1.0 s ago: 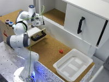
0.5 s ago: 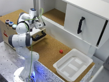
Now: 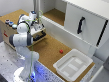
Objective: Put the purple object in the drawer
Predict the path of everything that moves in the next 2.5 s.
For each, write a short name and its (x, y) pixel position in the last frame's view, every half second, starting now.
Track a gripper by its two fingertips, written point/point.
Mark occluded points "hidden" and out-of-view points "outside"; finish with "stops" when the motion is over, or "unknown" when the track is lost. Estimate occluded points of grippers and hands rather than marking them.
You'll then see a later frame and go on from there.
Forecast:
gripper: (30, 29)/(28, 30) (31, 30)/(29, 31) (32, 29)/(30, 29) (34, 27)/(29, 29) (32, 25)/(27, 27) (28, 23)/(23, 25)

